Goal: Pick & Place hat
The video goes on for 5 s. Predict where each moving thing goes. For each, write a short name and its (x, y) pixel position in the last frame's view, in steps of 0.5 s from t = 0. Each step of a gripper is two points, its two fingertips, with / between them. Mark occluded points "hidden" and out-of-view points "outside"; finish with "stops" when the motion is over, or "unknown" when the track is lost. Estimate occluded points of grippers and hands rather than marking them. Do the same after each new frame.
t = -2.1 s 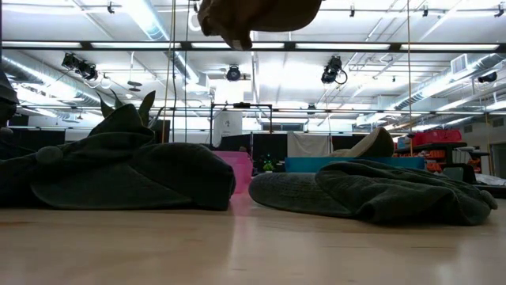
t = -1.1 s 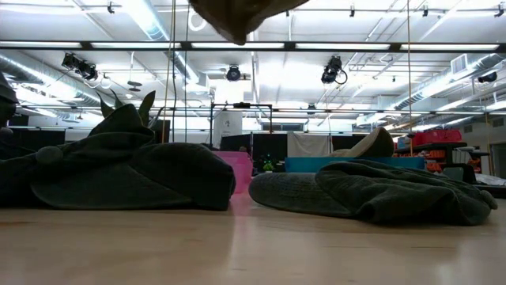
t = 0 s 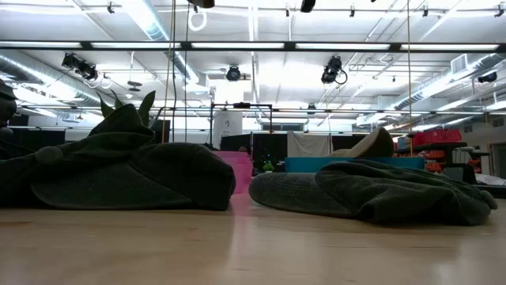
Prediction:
beige cap: (202, 2) (204, 2) (234, 3) (235, 7) (293, 34) (350, 90) (346, 120) (344, 133) (347, 146) (351, 153) (356, 153)
robot's right gripper: outside outside outside outside outside (371, 54)/(371, 54) (355, 90)/(356, 91) (349, 109)/(350, 110) (345, 144)/(346, 144) (357, 157)/(362, 160) (349, 154)/(372, 166)

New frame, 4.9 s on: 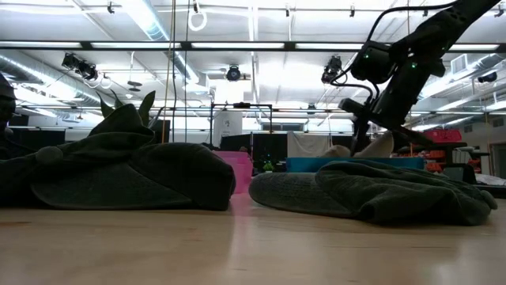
robot's left gripper: outside outside outside outside outside outside (152, 36)/(155, 32) (108, 113)/(108, 110) (119, 111)/(119, 108) (122, 111)/(121, 104) (120, 122)/(109, 110)
robot's right gripper: (351, 156)/(371, 165) (356, 142)/(380, 155) (364, 127)/(388, 141) (379, 117)/(403, 132) (372, 71)/(381, 85) outside (333, 3)/(332, 21) (331, 4)/(330, 28) stops

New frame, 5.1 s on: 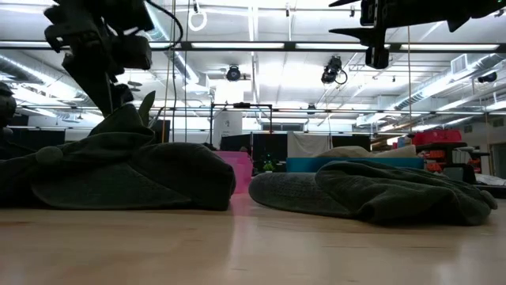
dark green cap: (76, 156) (74, 156) (70, 154) (78, 121) (89, 81) (101, 41) hidden hidden hidden hidden hidden
dark green cap: (138, 179) (137, 179) (136, 179) (140, 179) (146, 179) (152, 179) stops
robot's left gripper: (121, 126)/(111, 114) (127, 148)/(118, 134) (117, 153)/(106, 136) (107, 146)/(93, 130) (92, 144)/(89, 142) (124, 60)/(123, 58) outside outside outside outside outside
robot's right gripper: (329, 7)/(329, 31) (330, 9)/(330, 32) (330, 9)/(330, 33) (330, 10)/(330, 33) (330, 10)/(330, 33) (330, 10)/(330, 33) (330, 11)/(330, 34) outside outside outside outside

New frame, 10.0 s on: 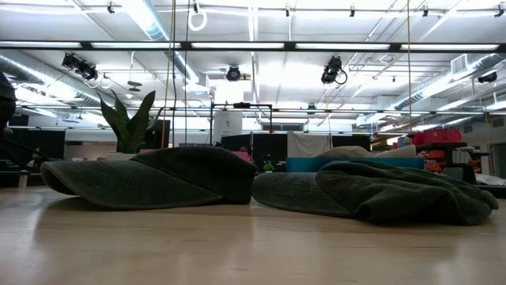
dark green cap: hidden (233, 14) (210, 66) (204, 112) (203, 124) (200, 128) (196, 136) (202, 144) (211, 145) stops
pink plastic bin: (197, 171) (197, 171) (197, 171) (197, 171) (197, 171) (192, 171) (185, 171) (189, 171) (198, 171) (204, 172) (204, 172)
robot's left gripper: outside outside (195, 33)/(194, 34) (199, 79)/(199, 79) (210, 88)/(210, 89) (198, 93)/(198, 93) (199, 104)/(199, 104) (213, 116)/(213, 116) (216, 116)/(216, 116) (219, 116)/(216, 118) (213, 94)/(208, 94)

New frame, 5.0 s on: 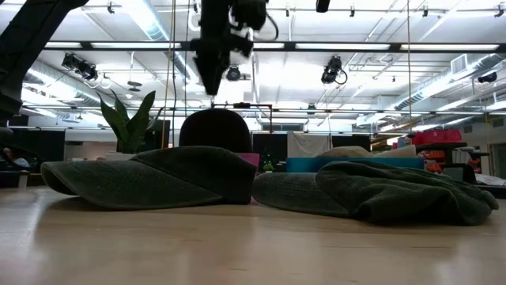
robot's left gripper: (213, 94)/(208, 94) (240, 34)/(238, 16) (233, 11)/outside outside outside (18, 48)/(60, 42) outside outside outside outside outside

